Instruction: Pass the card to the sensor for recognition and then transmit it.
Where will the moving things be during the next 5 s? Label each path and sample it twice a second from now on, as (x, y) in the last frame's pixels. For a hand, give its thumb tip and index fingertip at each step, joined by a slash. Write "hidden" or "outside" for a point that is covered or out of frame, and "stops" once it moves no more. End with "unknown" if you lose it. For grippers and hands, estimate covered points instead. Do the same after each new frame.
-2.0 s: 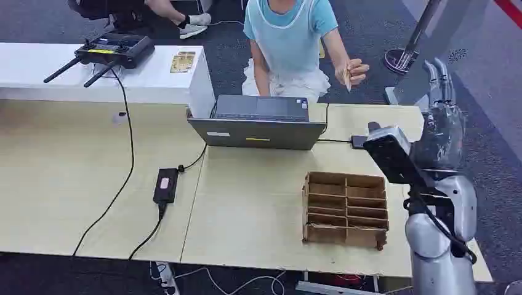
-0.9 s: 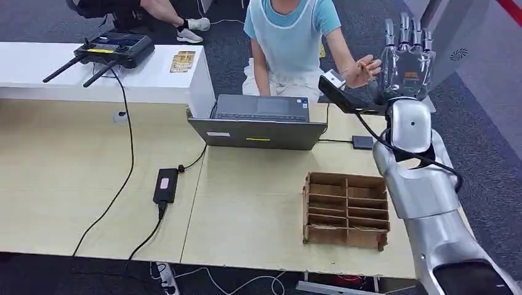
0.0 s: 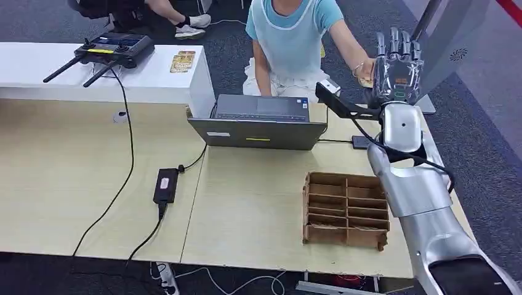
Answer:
gold card: (369, 77) (376, 72) (382, 67) (399, 73) (411, 94) (434, 130) (455, 164) (467, 203) (471, 226) (471, 235) (470, 237)
right robot hand: (365, 92)/(380, 33) (373, 81)/(385, 43) (380, 70)/(390, 53) (399, 70)/(408, 61) (418, 91)/(428, 83) (444, 127)/(453, 119) (465, 161)/(473, 153) (476, 200)/(484, 193) (480, 223)/(488, 217) (480, 234)/(488, 227) (479, 235)/(486, 228)
human hand: (365, 75)/(378, 64) (363, 81)/(375, 72) (362, 87)/(372, 80) (345, 117)/(355, 118) (341, 119)/(350, 123) (340, 121)/(348, 125) stops

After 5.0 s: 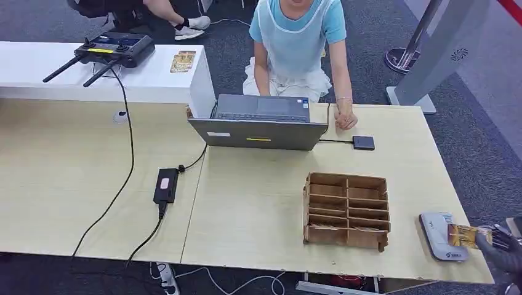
gold card: (470, 237) (468, 239) (467, 235) (465, 232) (463, 228) (463, 183) (445, 124) (402, 80) (369, 64) hidden hidden
right robot hand: (479, 235)/(486, 228) (476, 236)/(484, 229) (475, 233)/(482, 225) (473, 229)/(480, 222) (471, 226)/(479, 218) (469, 179)/(477, 172) (447, 121)/(454, 112) (398, 80)/(406, 70) (358, 69)/(365, 58) (345, 72)/(352, 59) (334, 81)/(344, 50)
human hand: (338, 121)/(345, 127) (338, 121)/(345, 127) (338, 121)/(345, 127) (338, 121)/(345, 127) (338, 121)/(345, 127) (338, 121)/(345, 127) (338, 121)/(345, 127) (338, 122)/(345, 127) (337, 117)/(343, 122) (336, 92)/(344, 95) (335, 77)/(344, 79)

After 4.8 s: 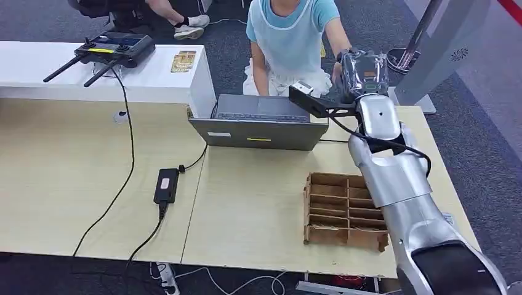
gold card: hidden hidden hidden (347, 117) (352, 108) (349, 108) stops
right robot hand: (338, 73)/(344, 60) (329, 92)/(343, 35) (343, 84)/(356, 24) (369, 84)/(383, 16) (376, 121)/(395, 63) (409, 188)/(417, 118) (427, 240)/(436, 163) (388, 230)/(444, 174) (382, 235)/(439, 188) (380, 246)/(415, 199) (365, 249)/(383, 199)
human hand: (335, 77)/(344, 78) (334, 77)/(343, 80) (340, 96)/(351, 99) (342, 112)/(353, 112) (344, 108)/(357, 105) (341, 109)/(352, 109) (338, 110)/(348, 112) stops

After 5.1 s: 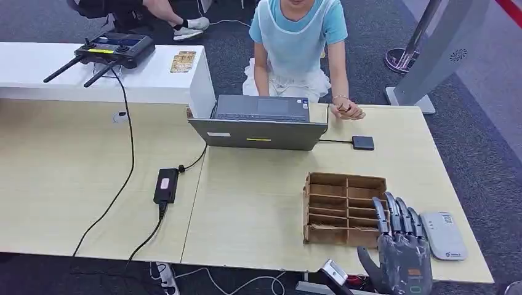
pale gold card: (366, 230) (366, 230) (366, 230) (366, 230) (366, 230) (366, 230) (367, 230) (368, 229) (368, 227) (366, 222) (356, 210)
right robot hand: (360, 249)/(375, 198) (355, 249)/(363, 199) (357, 248)/(364, 200) (363, 245)/(370, 200) (367, 238)/(373, 207) (368, 236)/(373, 211) (369, 234)/(374, 219) (369, 233)/(371, 224) (368, 230)/(371, 222) (368, 226)/(369, 218) (369, 218)/(367, 211)

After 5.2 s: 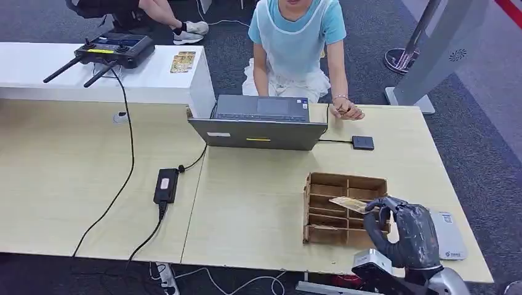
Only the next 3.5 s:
pale gold card: (351, 205) (359, 160) (349, 123) (338, 86) (337, 72) (343, 77) (343, 72) (345, 67)
right robot hand: (369, 215)/(367, 208) (373, 170)/(371, 162) (359, 130)/(359, 122) (346, 90)/(347, 82) (342, 74)/(344, 65) (347, 77)/(348, 68) (344, 79)/(345, 60) (345, 87)/(357, 24)
human hand: (338, 110)/(348, 112) (338, 110)/(348, 112) (337, 101)/(348, 102) (336, 91)/(347, 93) (333, 83)/(345, 84) (332, 79)/(344, 80) (334, 77)/(347, 77) (339, 73)/(352, 77)

